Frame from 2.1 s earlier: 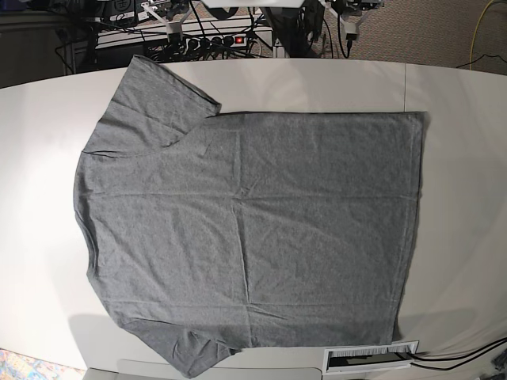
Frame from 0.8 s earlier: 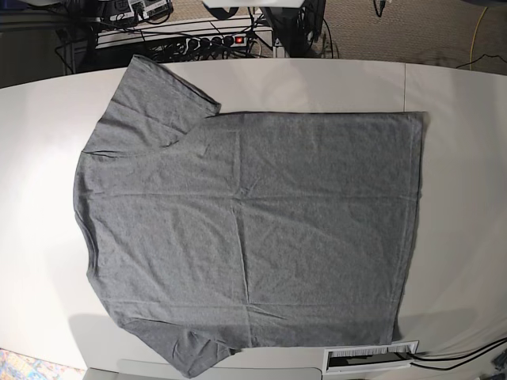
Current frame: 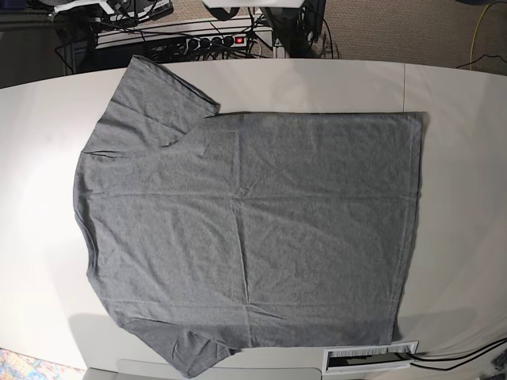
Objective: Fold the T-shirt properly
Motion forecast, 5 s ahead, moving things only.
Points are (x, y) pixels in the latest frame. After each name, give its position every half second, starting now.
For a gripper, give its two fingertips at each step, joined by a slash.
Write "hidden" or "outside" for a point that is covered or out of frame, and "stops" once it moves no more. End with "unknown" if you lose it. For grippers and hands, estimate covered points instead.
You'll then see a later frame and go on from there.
robot's left gripper: outside (410, 47)/(409, 46) (399, 90)/(398, 89) (400, 109)/(391, 95) (411, 118)/(405, 103) (396, 140)/(393, 127) (394, 113)/(394, 112) (394, 98)/(394, 96) (394, 98)/(394, 96) (394, 99)/(393, 97) (394, 94)/(394, 92)
robot's right gripper: (88, 4)/(87, 4) (76, 45)/(76, 45) (70, 85)/(70, 86) (87, 73)/(76, 85) (86, 72)/(76, 85) (84, 73)/(74, 85) (100, 53)/(90, 68) (131, 47)/(120, 69) (124, 47)/(113, 68) (128, 56)/(116, 76) (119, 49)/(118, 49)

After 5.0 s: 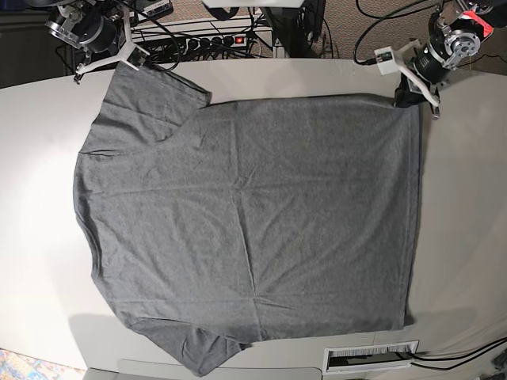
grey T-shirt: (242, 212) (242, 209) (242, 208) (242, 197) (240, 179) (241, 179) (241, 180) (241, 185) (237, 206) (234, 216) (234, 220)
robot's left gripper: (394, 94)/(394, 92) (395, 84)/(394, 82) (394, 84)/(394, 82) (393, 84)/(393, 82) (401, 74)/(401, 72) (406, 71)/(406, 69) (417, 83)/(417, 82) (414, 105)/(414, 104) (414, 164)/(413, 163) (413, 197)/(412, 196) (407, 211)/(406, 210)
robot's right gripper: (119, 49)/(118, 49) (132, 29)/(117, 51) (139, 50)/(127, 72) (131, 58)/(130, 61) (123, 24)/(122, 26) (114, 35)/(113, 37) (99, 68)/(98, 70) (96, 109)/(95, 110) (90, 152)/(89, 154) (80, 187)/(78, 188) (86, 206)/(84, 207)

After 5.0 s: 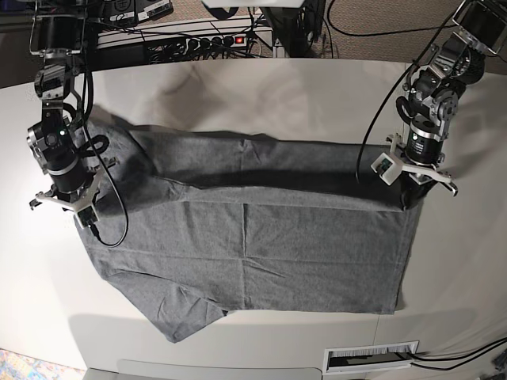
grey T-shirt: (234, 220) (234, 222) (235, 222) (236, 221) (235, 209) (232, 186) (231, 165) stops
robot's left gripper: (407, 211)/(406, 210) (395, 196)/(390, 191) (366, 187)/(365, 187) (352, 172)/(352, 171) (360, 152)/(360, 151) (358, 112)/(358, 111) (373, 93)/(372, 92) (380, 208)/(380, 207) (402, 270)/(391, 262) (399, 261)/(384, 252) (406, 266)/(391, 258)
robot's right gripper: (86, 206)/(84, 207) (83, 195)/(71, 200) (95, 188)/(90, 190) (110, 170)/(110, 170) (108, 142)/(107, 142) (86, 110)/(86, 110) (84, 98)/(84, 99) (64, 137)/(64, 138) (69, 153)/(59, 159) stops

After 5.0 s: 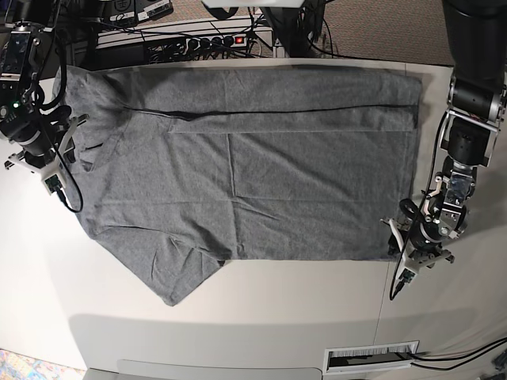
robot's left gripper: (406, 266)/(391, 258) (390, 256)/(380, 250) (379, 256)/(378, 256) (414, 272)/(398, 264) (408, 256)/(393, 248) (371, 253)/(370, 252) (382, 253)/(382, 253) (384, 261)/(383, 260) (403, 258)/(402, 258) stops
robot's right gripper: (69, 152)/(59, 157) (69, 152)/(59, 157) (70, 169)/(60, 175) (68, 170)/(58, 175) (68, 169)/(57, 174) (68, 168)/(57, 173) (65, 185)/(54, 191) (65, 225)/(55, 228) (75, 246)/(60, 253) (80, 239)/(65, 245) (93, 230)/(78, 238)

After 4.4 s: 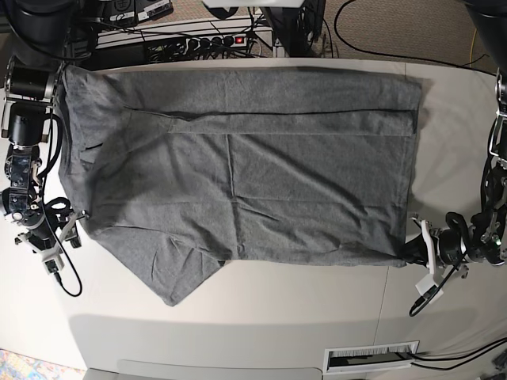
grey T-shirt: (234, 168) (234, 168) (234, 168) (236, 165) (238, 161) (244, 153) (231, 137) (224, 136) stops
robot's left gripper: (403, 259)/(402, 258) (402, 260)/(402, 259) (402, 260)/(402, 259) (402, 260)/(402, 259) (416, 248)/(416, 247) (454, 241)/(453, 241) (452, 180)/(452, 180) (451, 171)/(450, 170) (402, 192)/(393, 184) (412, 204)/(402, 196) (411, 200)/(401, 192)
robot's right gripper: (76, 237)/(61, 243) (94, 232)/(80, 239) (95, 218)/(81, 225) (87, 218)/(86, 218) (67, 222)/(66, 222) (77, 201)/(76, 201) (70, 168)/(70, 169) (69, 157)/(69, 158) stops

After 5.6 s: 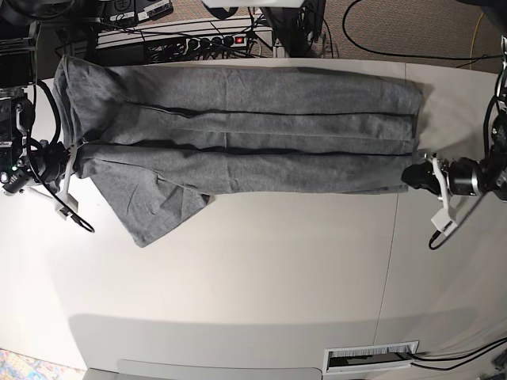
grey T-shirt: (224, 135) (224, 131) (217, 125) (208, 117) (208, 116) (209, 116) (210, 118) (213, 124) (220, 133) (240, 144) (255, 142)
robot's left gripper: (404, 183)/(403, 182) (425, 167)/(424, 166) (411, 136)/(410, 135) (401, 134)/(401, 134) (404, 137)/(397, 130) (380, 142)/(374, 131) (341, 139)/(340, 137) (359, 130)/(359, 129) (372, 145)/(371, 144) (404, 152)/(403, 151) (409, 150)/(408, 149)
robot's right gripper: (70, 159)/(69, 160) (70, 157)/(70, 158) (69, 152)/(68, 153) (45, 158)/(44, 159) (51, 136)/(40, 147) (86, 129)/(75, 139) (73, 128)/(73, 128) (71, 127)/(71, 128) (99, 145)/(99, 145) (129, 153)/(129, 153) (134, 152)/(129, 156)

